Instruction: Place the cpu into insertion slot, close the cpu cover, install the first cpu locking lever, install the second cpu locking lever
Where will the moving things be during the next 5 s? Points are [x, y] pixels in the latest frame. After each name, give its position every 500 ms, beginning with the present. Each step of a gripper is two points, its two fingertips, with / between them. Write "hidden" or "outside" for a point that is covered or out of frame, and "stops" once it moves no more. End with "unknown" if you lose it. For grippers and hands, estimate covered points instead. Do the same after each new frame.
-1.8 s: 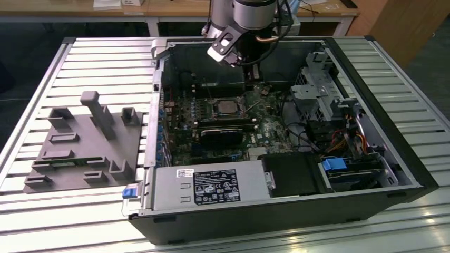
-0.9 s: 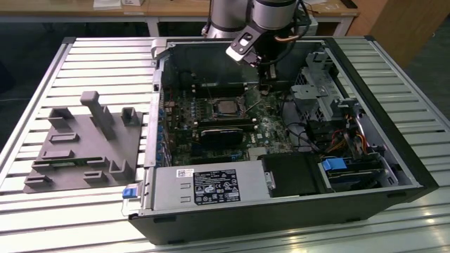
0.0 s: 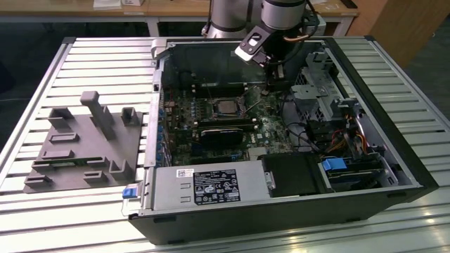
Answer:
first metal CPU locking lever: [252, 107] [252, 107] [252, 107] [252, 107] [251, 106] [251, 105] [250, 103] [249, 102] [247, 101] [244, 100] [243, 100]
gripper: [270, 89]/[270, 89] [269, 91]/[269, 91] [269, 94]/[269, 94] [269, 94]/[269, 94] [266, 94]/[266, 94] [261, 95]/[261, 95] [261, 95]/[261, 95] [257, 95]/[257, 95] [253, 95]/[253, 95] [250, 95]/[250, 95] [248, 95]/[248, 95]

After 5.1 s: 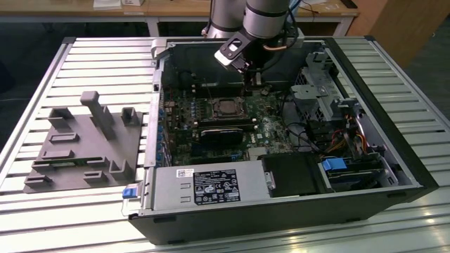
first metal CPU locking lever: [243, 100] [241, 100] [239, 101] [237, 102] [235, 103] [233, 104] stops
gripper: [248, 95]/[248, 95] [246, 95]/[246, 95] [244, 96]/[243, 96] [239, 97]/[239, 96] [237, 98]/[237, 98] [233, 99]/[233, 99] stops

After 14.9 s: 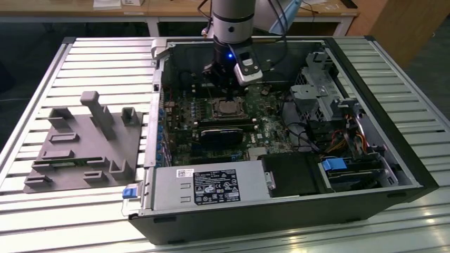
gripper: [231, 99]/[231, 99] [228, 99]/[227, 99] [224, 99]/[224, 99] [220, 99]/[219, 99] [215, 99]/[215, 99] [210, 99]/[210, 99] [207, 99]/[207, 99] [207, 97]/[207, 97] [207, 94]/[207, 94] [206, 93]/[206, 92] [203, 90]/[203, 90]

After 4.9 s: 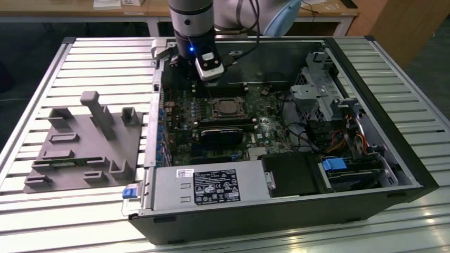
second metal CPU locking lever: [210, 93] [210, 93] [211, 93] [214, 93] [217, 93] [220, 93] stops
gripper: [204, 91]/[204, 91] [202, 87]/[202, 87] [201, 83]/[200, 83] [201, 82]/[201, 82] [204, 82]/[204, 82] [211, 82]/[211, 82] [219, 82]/[219, 82] [226, 81]/[226, 81] [227, 81]/[226, 81] stops

